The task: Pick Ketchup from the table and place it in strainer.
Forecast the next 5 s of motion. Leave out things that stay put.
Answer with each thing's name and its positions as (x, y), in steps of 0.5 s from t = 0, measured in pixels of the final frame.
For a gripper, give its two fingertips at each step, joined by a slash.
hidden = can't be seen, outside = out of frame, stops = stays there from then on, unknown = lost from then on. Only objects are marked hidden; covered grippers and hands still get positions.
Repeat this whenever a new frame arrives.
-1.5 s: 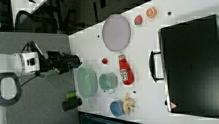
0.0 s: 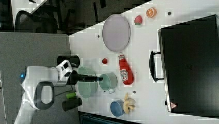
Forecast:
red ketchup bottle: (126, 70) (126, 70) (126, 70) (125, 71) (123, 71) (117, 72) (89, 73) (73, 78) (74, 88) (81, 87) (87, 85)
black robot gripper: (99, 79)/(103, 79) (110, 77)/(114, 77) (121, 75)/(124, 75) (123, 75)/(127, 74) (123, 75)/(127, 75) (117, 76)/(121, 76) (89, 78)/(93, 78) (74, 84)/(78, 83) (75, 94)/(78, 93) (81, 92)/(84, 91) (85, 90)/(88, 89)

